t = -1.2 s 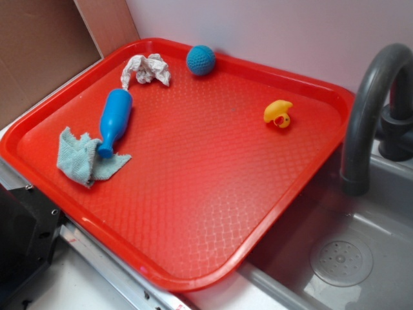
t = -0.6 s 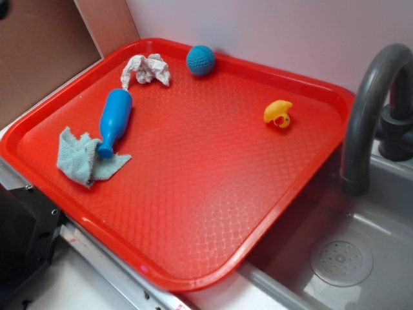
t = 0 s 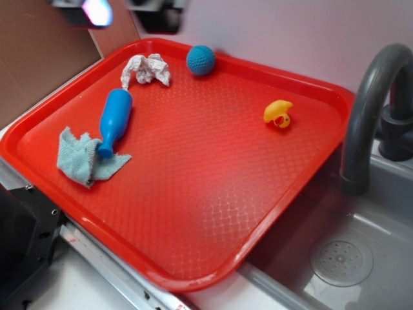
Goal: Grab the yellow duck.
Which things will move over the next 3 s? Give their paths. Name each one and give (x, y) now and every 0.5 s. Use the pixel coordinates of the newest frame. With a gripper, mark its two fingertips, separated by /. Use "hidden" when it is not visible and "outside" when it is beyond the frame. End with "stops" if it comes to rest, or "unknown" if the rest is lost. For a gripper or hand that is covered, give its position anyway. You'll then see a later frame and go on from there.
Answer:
yellow rubber duck: (278, 113) (278, 113) (278, 113) (278, 113) (276, 110) (233, 85) (191, 59)
robot's right gripper: (117, 33)/(173, 36) (221, 68)/(273, 74) (255, 111)/(306, 125) (254, 119)/(302, 133) (262, 112)/(307, 125) (275, 113)/(303, 121) (193, 62)/(220, 64)

